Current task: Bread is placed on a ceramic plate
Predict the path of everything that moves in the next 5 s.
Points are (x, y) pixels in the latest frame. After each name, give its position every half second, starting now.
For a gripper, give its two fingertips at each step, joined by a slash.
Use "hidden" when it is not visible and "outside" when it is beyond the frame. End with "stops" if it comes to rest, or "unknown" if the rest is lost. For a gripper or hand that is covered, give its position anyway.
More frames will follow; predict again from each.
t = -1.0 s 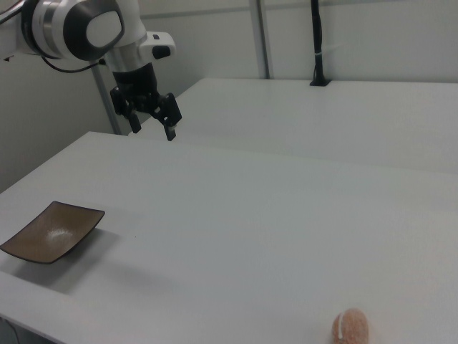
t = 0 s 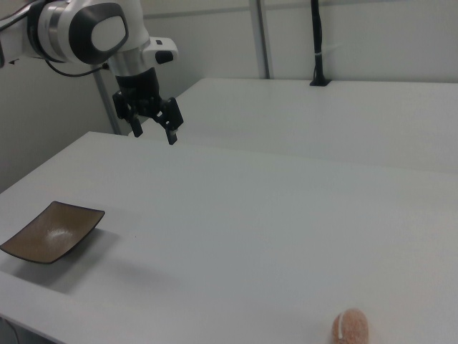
oval bread roll: (351, 333) (351, 333) (351, 333) (351, 333) (351, 333) (351, 333) (351, 333) (351, 333) (349, 331) (344, 328) (292, 274)
gripper: (172, 143)/(141, 136) (186, 143)/(149, 141) (223, 158)/(184, 158) (275, 183)/(231, 182) (328, 236)/(283, 230) (353, 285)/(307, 275) (366, 316)/(320, 305) (369, 335)/(324, 324) (364, 339)/(333, 333) (356, 336)/(338, 333) (315, 274)/(302, 273)

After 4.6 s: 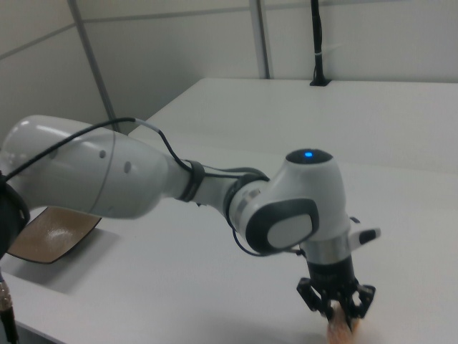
oval bread roll: (343, 327) (279, 260) (214, 193) (149, 179) (89, 172) (65, 195) (49, 217) (49, 234) stops
gripper: (353, 331)/(336, 328) (299, 255)/(286, 255) (223, 194)/(211, 193) (154, 169)/(143, 169) (87, 173)/(76, 173) (56, 193)/(47, 192) (51, 219)/(42, 218) (53, 236)/(40, 234) (57, 224)/(33, 220) (67, 176)/(44, 171) (102, 148)/(84, 137)

